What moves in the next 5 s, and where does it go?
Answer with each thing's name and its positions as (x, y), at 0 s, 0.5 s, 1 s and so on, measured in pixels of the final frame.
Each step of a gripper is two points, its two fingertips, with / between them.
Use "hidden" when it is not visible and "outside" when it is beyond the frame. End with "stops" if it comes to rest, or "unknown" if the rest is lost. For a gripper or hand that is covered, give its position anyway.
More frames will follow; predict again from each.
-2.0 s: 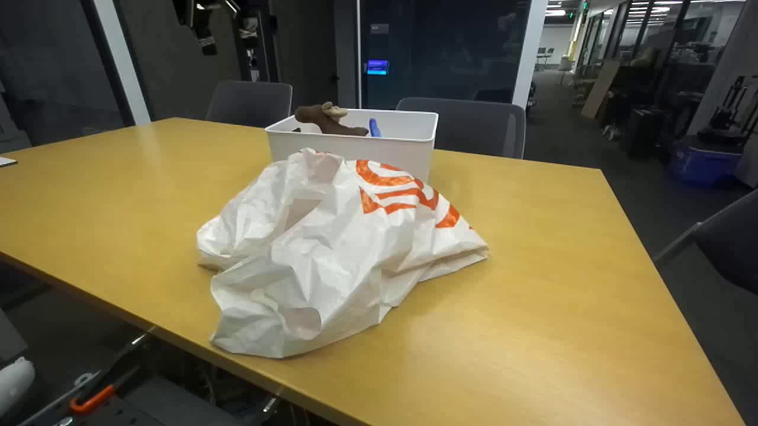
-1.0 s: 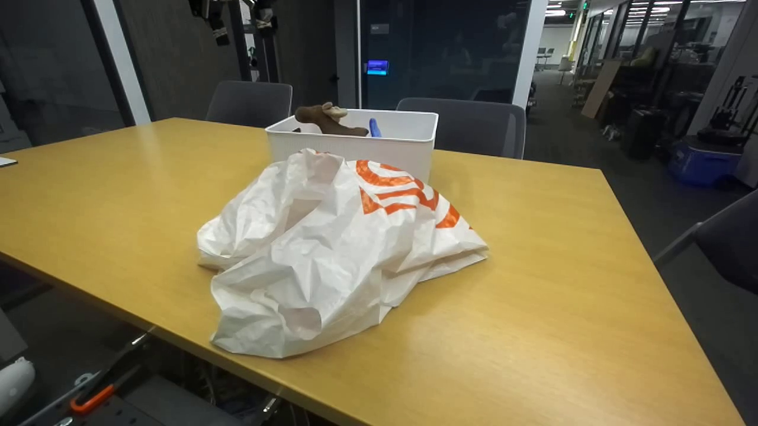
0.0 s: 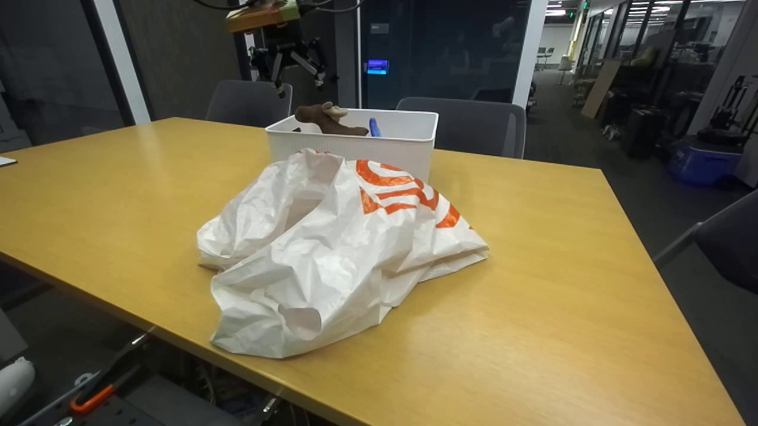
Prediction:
brown plush moose: (333, 124) (334, 125) (338, 125) (344, 124) (355, 117) (367, 48) (340, 5) (245, 62) (227, 155) (256, 209) (287, 234)
gripper: (321, 91)/(286, 97) (331, 106)/(298, 114) (334, 112)/(312, 119) (330, 114)/(323, 116) (338, 90)/(334, 91) (340, 14)/(336, 16) outside outside (211, 86)/(206, 87) (242, 143)/(238, 141) (281, 178)/(276, 176)

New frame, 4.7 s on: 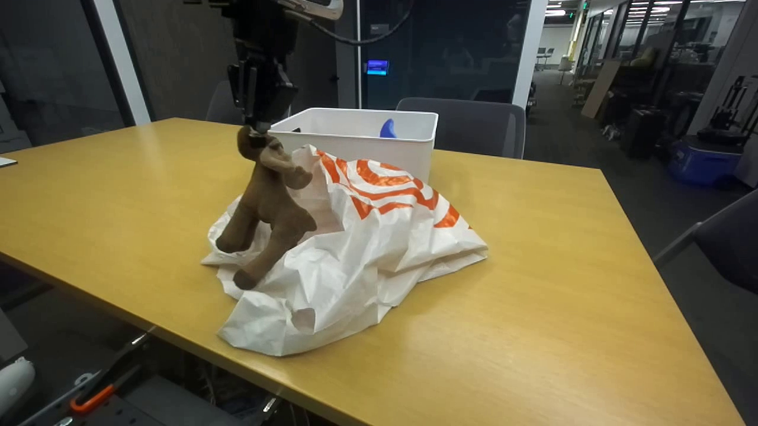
brown plush moose: (267, 209) (305, 255) (294, 269) (281, 281) (326, 262) (379, 246) (389, 241) stops
white plastic bag with orange print: (338, 248) (334, 263) (326, 273) (317, 284) (336, 285) (378, 272) (387, 269) stops
gripper: (258, 147)/(253, 144) (304, 200)/(299, 199) (286, 206)/(280, 205) (266, 217)/(262, 215) (336, 217)/(331, 216) (384, 200)/(377, 200) (385, 156)/(361, 166) (316, 79)/(284, 91) (295, 123)/(265, 127) (331, 185)/(302, 179) (356, 212)/(331, 202)

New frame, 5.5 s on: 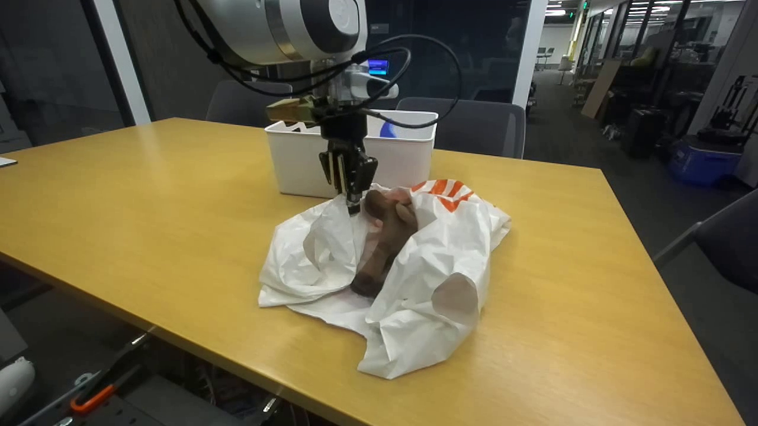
white plastic bag with orange print: (385, 269) (393, 258) (406, 236) (397, 245) (388, 257) stops
gripper: (355, 214)/(346, 211) (360, 177)/(359, 177) (382, 109)/(381, 109) (338, 140)/(337, 140) (358, 143)/(343, 143) (365, 80)/(330, 88) (366, 71)/(330, 77) (387, 100)/(352, 105) (397, 128)/(363, 130) (410, 153)/(378, 154) (403, 153)/(390, 154)

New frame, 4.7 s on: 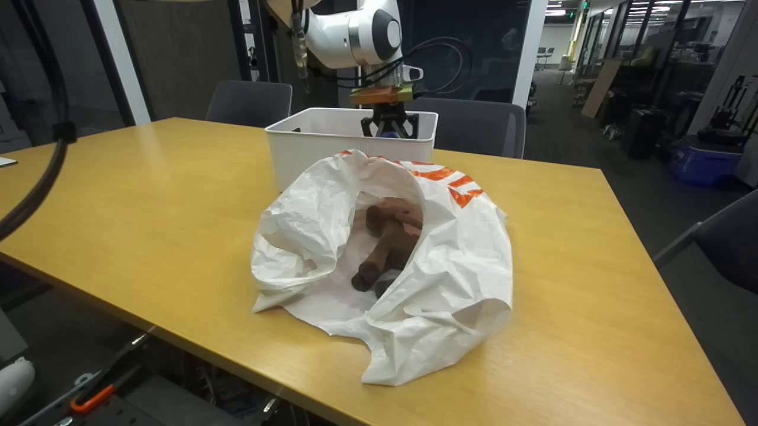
blue sponge: (390, 141) (393, 133) (383, 94) (368, 93) (353, 145) (338, 197) (358, 231) (385, 238) (384, 235) (380, 236) (375, 237)
gripper: (408, 158)/(382, 159) (400, 146)/(393, 146) (391, 98)/(386, 99) (367, 63)/(361, 65) (315, 75)/(310, 78) (302, 195)/(298, 195) (354, 260)/(349, 259) (398, 242)/(390, 241) (378, 229)/(345, 229) (344, 91)/(298, 113) (325, 0)/(284, 21)

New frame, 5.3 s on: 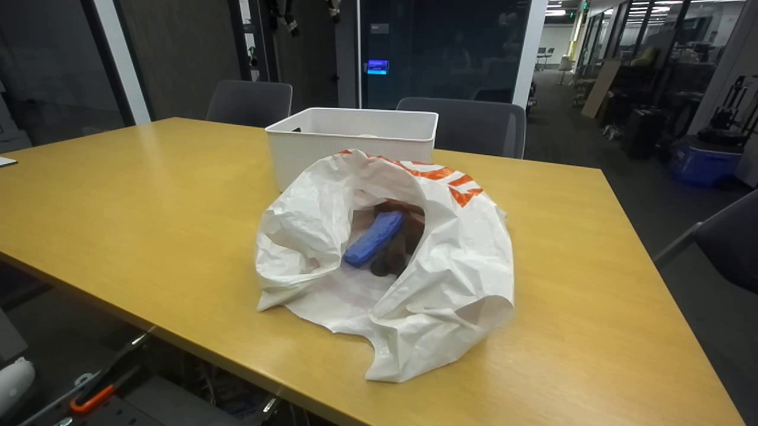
pale pink cloth: (360, 148) (360, 148) (360, 148) (360, 148) (360, 148) (359, 148) (358, 143) (360, 127) (372, 77) (384, 27) (373, 13)
gripper: (339, 23)/(301, 36) (344, 86)/(310, 86) (355, 123)/(322, 122) (356, 148)/(325, 147) (358, 156)/(329, 155) (350, 153)/(339, 153) (349, 150)/(346, 150) (369, 118)/(366, 119) (384, 41)/(381, 43) outside outside

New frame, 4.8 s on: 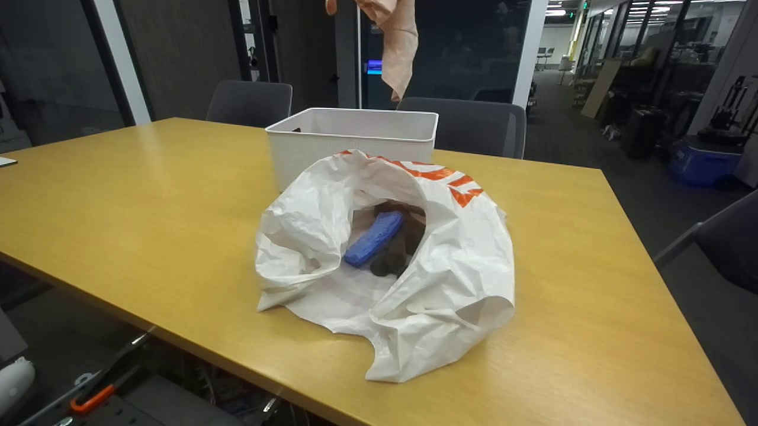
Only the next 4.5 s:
brown plush moose: (396, 238) (396, 238) (396, 238) (396, 238) (396, 238) (398, 239) (410, 241) (414, 241) (412, 238) hidden
white plastic bag with orange print: (388, 260) (388, 260) (388, 260) (389, 261) (390, 264) (391, 266) (397, 265) (400, 267) (398, 263) (405, 251)
pale pink cloth: (385, 12) (359, 17) (347, 35) (331, 77) (342, 157) (331, 279) (368, 335) (377, 287) (375, 266) (394, 237)
gripper: outside outside outside (342, 6)/(339, 10) (350, 102)/(347, 106) (339, 235)/(336, 236) (384, 299)/(381, 299) (385, 244)/(381, 244) (382, 238)/(378, 237) (407, 209)/(404, 209)

